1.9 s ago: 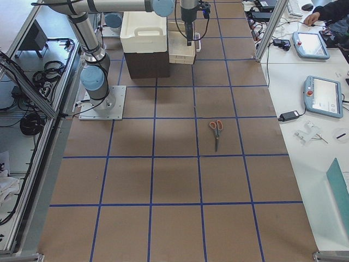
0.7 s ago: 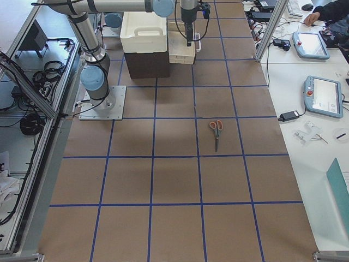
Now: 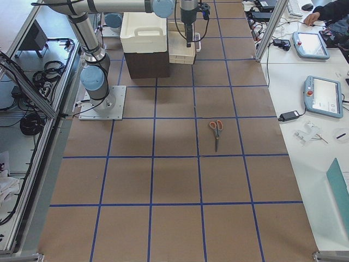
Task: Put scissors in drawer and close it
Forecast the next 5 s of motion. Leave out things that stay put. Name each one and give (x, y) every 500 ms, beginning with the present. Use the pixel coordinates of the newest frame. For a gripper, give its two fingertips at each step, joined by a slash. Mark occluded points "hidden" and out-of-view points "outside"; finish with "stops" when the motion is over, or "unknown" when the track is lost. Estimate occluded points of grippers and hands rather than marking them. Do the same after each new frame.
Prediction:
robot's right gripper: (187, 36)/(189, 47) (187, 36)/(189, 47) (187, 38)/(190, 48) (188, 47)/(197, 56) (192, 67)/(206, 75) (197, 85)/(212, 91) (206, 104)/(222, 108) (208, 117)/(225, 118) (211, 127)/(227, 127) (212, 133)/(227, 133) (214, 135)/(228, 135)

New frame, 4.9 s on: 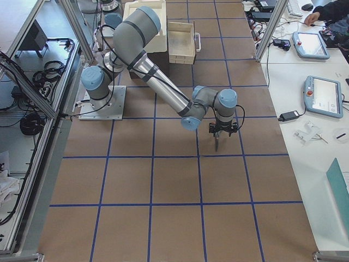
orange-handled scissors: (216, 133) (216, 133) (218, 128) (220, 123) (221, 114) (216, 80) (208, 57) (200, 42) (191, 39) (183, 36) (182, 38)
robot's right gripper: (215, 135)/(229, 135) (212, 133)/(226, 134) (213, 133)/(223, 134) (216, 132)/(221, 132) (218, 111)/(224, 110) (214, 82)/(220, 82) (204, 50)/(210, 50) (194, 36)/(199, 36) (188, 34)/(193, 34) (181, 37)/(186, 37) (179, 40)/(184, 40)

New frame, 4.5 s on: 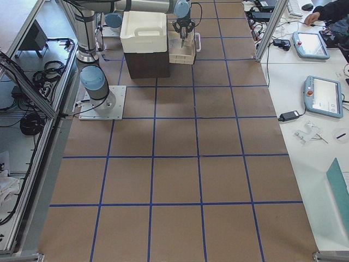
orange-handled scissors: (183, 35) (182, 38) (181, 40) stops
robot's left gripper: outside outside outside outside outside outside outside outside (201, 3)/(204, 10) (203, 13)/(206, 20) (203, 20)/(206, 27)
robot's right gripper: (181, 37)/(186, 37) (179, 40)/(184, 40) (176, 38)/(183, 38) (179, 36)/(189, 37) (188, 34)/(201, 39) (195, 34)/(201, 43) (198, 41)/(201, 52) (193, 38)/(196, 49) (190, 35)/(192, 46) stops

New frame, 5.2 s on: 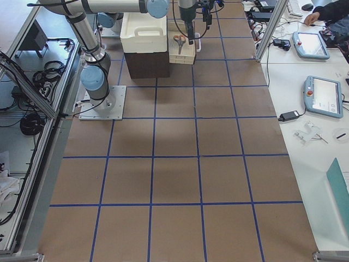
orange-handled scissors: (179, 43) (179, 43) (179, 43) (179, 43) (179, 43) (178, 42) (176, 42) (172, 41) hidden hidden hidden
wooden drawer with white handle: (182, 43) (182, 43) (182, 43) (182, 43) (182, 43) (181, 42) (179, 42) (175, 42) (171, 41) (167, 41) (163, 41)
robot's left gripper: (203, 22)/(207, 29) (204, 26)/(207, 33) (202, 28)/(205, 36) (200, 30)/(203, 38) (198, 30)/(201, 38) (196, 29)/(199, 37) (194, 27)/(196, 36) (189, 25)/(192, 34) (186, 25)/(188, 34) (181, 26)/(184, 35) (178, 25)/(181, 34)

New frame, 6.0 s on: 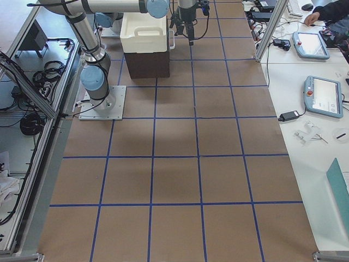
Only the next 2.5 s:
robot's left gripper: (170, 27)/(174, 36) (167, 28)/(171, 37) (171, 27)/(175, 36) (182, 20)/(185, 27) (187, 1)/(189, 9) outside

